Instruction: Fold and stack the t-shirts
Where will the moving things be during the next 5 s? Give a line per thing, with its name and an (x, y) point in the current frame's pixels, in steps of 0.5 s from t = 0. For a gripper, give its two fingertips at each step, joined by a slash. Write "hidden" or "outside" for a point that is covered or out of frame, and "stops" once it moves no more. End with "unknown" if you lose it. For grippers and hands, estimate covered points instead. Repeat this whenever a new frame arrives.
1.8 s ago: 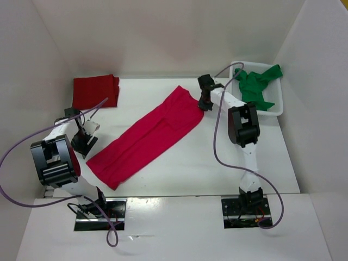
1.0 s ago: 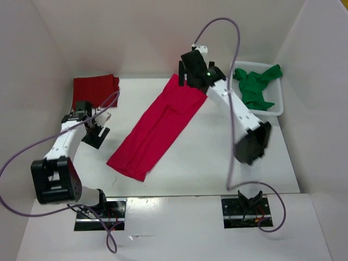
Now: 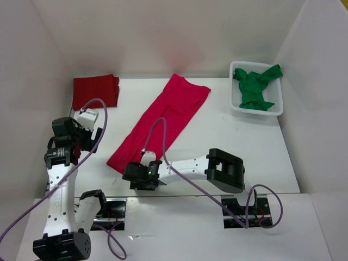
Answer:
crimson pink t-shirt: (158, 128) (158, 128) (158, 128) (168, 134) (174, 138) stops
robot's left gripper: (77, 135)/(96, 141) (78, 138)/(97, 145) (80, 138)/(97, 146) (91, 127)/(104, 141) (142, 140)/(134, 156) (145, 178)/(129, 184) (153, 177)/(142, 180) (156, 184)/(147, 185) (160, 183)/(148, 185) (154, 175)/(143, 183) (149, 187)/(136, 191)
robot's right gripper: (134, 185)/(146, 186) (136, 181)/(148, 184) (141, 173)/(143, 174) (170, 183)/(170, 183) (181, 188)/(192, 193) (178, 186)/(191, 192) (185, 190)/(187, 190) (189, 183)/(199, 188) (187, 188)/(197, 192) stops

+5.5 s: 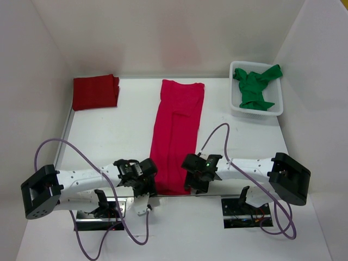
crimson pink t-shirt: (175, 138) (176, 138) (178, 138) (179, 137) (179, 132) (179, 123) (180, 120) stops
robot's left gripper: (155, 184)/(146, 187) (157, 186)/(157, 186) (160, 188)/(160, 188) (159, 189)/(159, 189) (162, 189)/(162, 189) (167, 149)/(167, 149) (166, 135)/(166, 135) (165, 126)/(165, 126) (164, 125)/(164, 125) (159, 120)/(160, 123) (145, 114)/(150, 122)
robot's right gripper: (186, 189)/(196, 192) (193, 189)/(193, 189) (196, 186)/(202, 189) (199, 191)/(199, 191) (197, 188)/(197, 188) (200, 146)/(200, 146) (199, 126)/(199, 126) (199, 125)/(199, 125) (199, 124)/(203, 126) (199, 117)/(202, 118) (197, 136)/(208, 139)

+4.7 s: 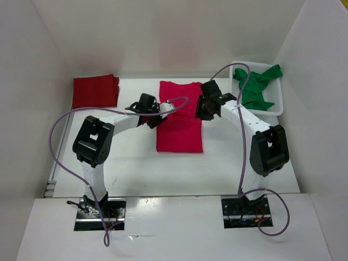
robot's left gripper: (156, 118)/(159, 124) (136, 115)/(142, 123) (117, 120)/(127, 127) (113, 124)/(123, 131) (114, 125)/(125, 132) (117, 128)/(127, 136) (122, 131)/(132, 140) (122, 133)/(133, 142) (118, 133)/(129, 141) (114, 133)/(125, 141) (113, 135)/(125, 142)
robot's right gripper: (196, 117)/(201, 119) (192, 140)/(204, 144) (178, 157)/(191, 164) (173, 166)/(185, 156) (169, 159)/(185, 159) (176, 149)/(186, 162) (180, 150)/(189, 163) (171, 146)/(183, 158) (155, 147)/(174, 146) (168, 183)/(173, 166) (182, 167)/(184, 152)

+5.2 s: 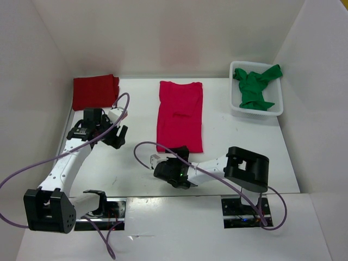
crimson pink t-shirt: (180, 117) (180, 117) (180, 117) (179, 113) (181, 107) (181, 105) (181, 102) (182, 98) (182, 93) stops
robot's left gripper: (113, 135)/(125, 142) (113, 135)/(125, 142) (113, 135)/(125, 142) (113, 135)/(125, 142) (113, 135)/(125, 142) (114, 136)/(126, 143) (115, 137)/(126, 145) (116, 138)/(127, 146) (117, 140)/(127, 148) (117, 141)/(128, 149) (131, 120)/(142, 129)
robot's right gripper: (182, 161)/(184, 146) (183, 153)/(183, 144) (184, 149)/(184, 149) (179, 139)/(179, 139) (184, 119)/(184, 119) (183, 106)/(183, 106) (189, 89)/(189, 89) (187, 70)/(187, 70) (188, 81)/(191, 71) (184, 61)/(195, 49) (179, 60)/(196, 55)

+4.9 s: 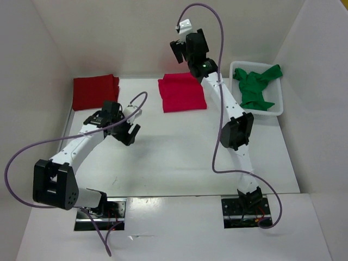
crimson pink t-shirt: (183, 92) (183, 92) (183, 92) (184, 92) (183, 92) (177, 112) (173, 131) (172, 136) stops
robot's left gripper: (123, 133)/(134, 142) (154, 107)/(165, 112) (161, 108)/(172, 111) (164, 109)/(170, 110) (167, 110)/(167, 110) (158, 130)/(158, 130) (143, 149)/(148, 152) (146, 112)/(155, 118) (151, 115)/(159, 118) (156, 117)/(161, 118) (158, 122)/(158, 122)
robot's right gripper: (181, 52)/(198, 44) (186, 85)/(201, 85) (194, 94)/(208, 95) (199, 108)/(212, 111) (201, 106)/(201, 106) (197, 128)/(197, 128) (185, 159)/(194, 161) (193, 123)/(203, 127) (194, 123)/(204, 126) (192, 120)/(198, 122) (194, 124)/(194, 124)

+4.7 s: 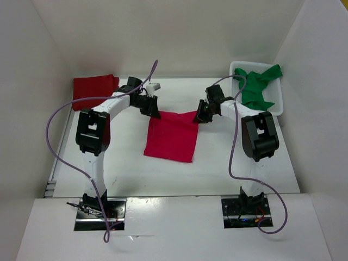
robot's left gripper: (159, 117)/(160, 118) (156, 124)/(156, 124) (147, 138)/(147, 138) (149, 135)/(149, 135) (151, 124)/(151, 124) (147, 113)/(151, 113) (146, 115)/(152, 117) (150, 118)/(153, 119) (155, 123)/(155, 123) (157, 117)/(157, 117) (158, 122)/(158, 122)
robot's right gripper: (193, 121)/(195, 122) (192, 127)/(192, 127) (189, 145)/(189, 145) (188, 146)/(188, 146) (190, 129)/(191, 129) (190, 110)/(196, 114) (178, 122)/(190, 123) (180, 124)/(191, 125) (186, 125)/(186, 125) (188, 123)/(188, 123) (192, 122)/(195, 123)

